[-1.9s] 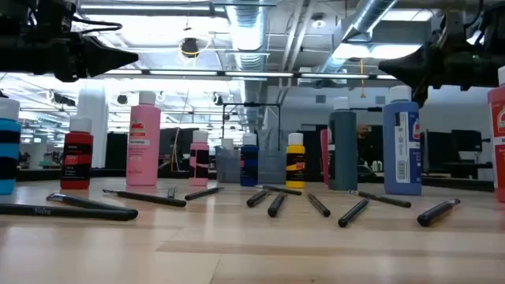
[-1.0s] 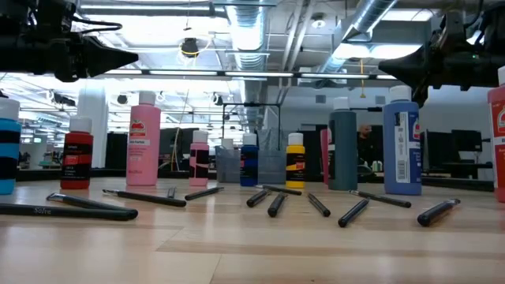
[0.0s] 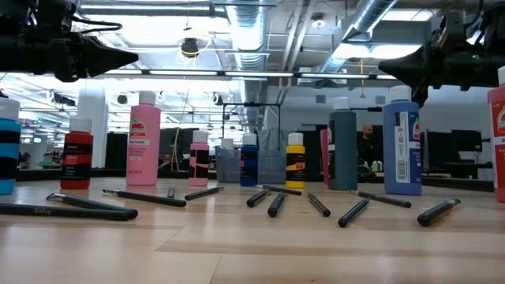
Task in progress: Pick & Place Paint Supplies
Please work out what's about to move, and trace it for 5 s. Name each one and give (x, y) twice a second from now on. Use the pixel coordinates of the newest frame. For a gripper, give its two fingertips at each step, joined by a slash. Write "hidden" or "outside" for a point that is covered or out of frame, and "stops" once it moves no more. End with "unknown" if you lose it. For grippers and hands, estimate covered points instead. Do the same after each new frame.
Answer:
robot's right gripper: (378, 66)/(378, 66) (378, 66)/(378, 66) (379, 60)/(379, 60) (382, 50)/(382, 50) outside outside outside outside (495, 109)/outside (490, 165)/outside (495, 196)/outside

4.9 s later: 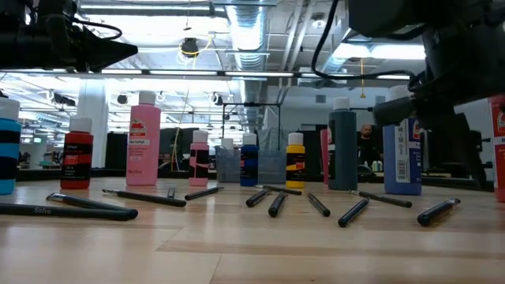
thin black paintbrush: hidden hidden hidden hidden hidden hidden hidden hidden hidden (363, 58) (352, 61)
robot's left gripper: (136, 50)/(136, 50) (136, 50)/(136, 50) (136, 50)/(136, 50) (136, 50)/(136, 50) (137, 53)/(137, 53) (141, 60)/(141, 60) (142, 57)/(142, 57) (142, 56)/(142, 55) (141, 54)/(141, 54) stops
robot's right gripper: (495, 189)/outside outside outside (486, 173)/outside (493, 201)/outside (499, 211)/outside outside outside (407, 114)/(407, 114) (350, 55)/(350, 55) (347, 48)/(347, 48)

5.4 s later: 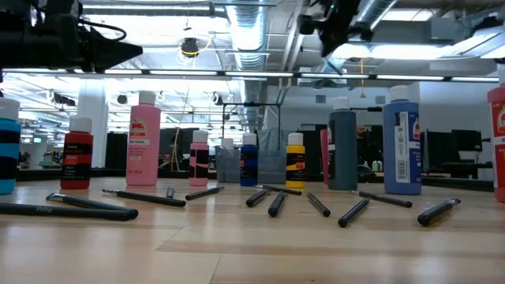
thin black paintbrush: (333, 67) (326, 83) hidden hidden hidden hidden hidden hidden hidden hidden hidden
thick black paintbrush: (438, 212) (438, 212) (438, 212) (438, 212) (438, 212) (438, 212) (438, 212) (438, 212) (435, 212) (428, 212) (446, 198)
robot's right gripper: (320, 56)/(320, 56) (319, 64)/(319, 64) (326, 99)/(326, 99) (320, 103)/(321, 103) (325, 78)/(332, 83) (344, 68)/(355, 73) (371, 103)/(401, 108) (418, 133)/(478, 133) (429, 194)/(488, 191) (433, 217)/(463, 218) (441, 202)/(442, 202)

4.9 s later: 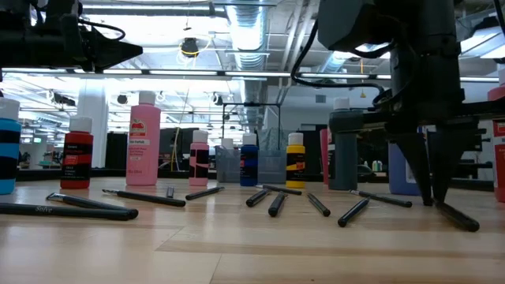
thick black paintbrush: (455, 215) (405, 132) (328, 69) (342, 80) hidden hidden hidden hidden hidden hidden hidden
robot's right gripper: (440, 213)/(443, 213) (395, 106)/(395, 106) (336, 33)/(336, 33) (346, 55)/(346, 55) (339, 81)/(339, 81) (332, 111)/(332, 111) (327, 111)/(336, 112) (324, 50)/(340, 58) (322, 47)/(346, 57) (329, 134)/(356, 134) (331, 168)/(354, 163)

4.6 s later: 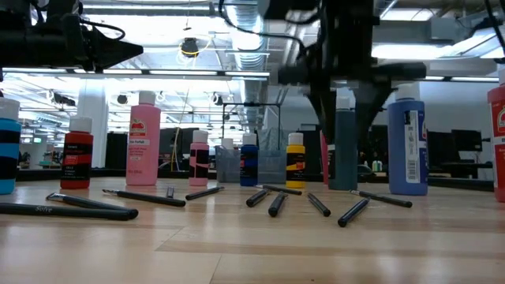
thin black paintbrush: (380, 198) (380, 198) (380, 198) (381, 197) (379, 197) (366, 177) (345, 125) (327, 69) (332, 75) hidden hidden
robot's left gripper: (142, 50)/(142, 50) (143, 52)/(143, 52) (143, 53)/(143, 53) (144, 53)/(144, 53) (144, 53)/(144, 53) (144, 52)/(144, 52) (144, 52)/(144, 52) (144, 52)/(144, 52) (145, 56)/(145, 56) (148, 65)/(148, 65) (147, 64)/(147, 64)
robot's right gripper: (330, 145)/(356, 143) (333, 173)/(355, 167) (346, 195)/(367, 188) (341, 202)/(353, 199) (346, 203)/(347, 202) (334, 171)/(334, 171) (320, 104)/(320, 104) (315, 54)/(315, 54) (326, 53)/(326, 53) (323, 82)/(323, 82) (328, 104)/(328, 104)

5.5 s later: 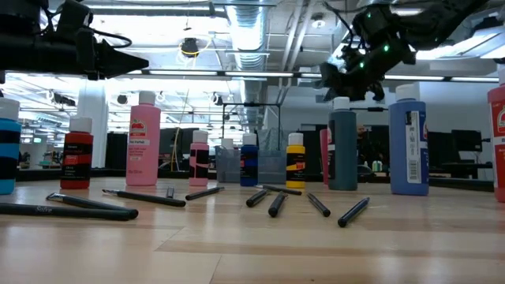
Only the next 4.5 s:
robot's right gripper: (323, 99)/(331, 101) (312, 47)/(323, 54) (274, 73)/(290, 83) (247, 130)/(262, 132) (248, 146)/(264, 147) (252, 157)/(268, 156) (247, 179)/(265, 176) (248, 168)/(266, 166) (234, 139)/(257, 138) (231, 162)/(252, 159)

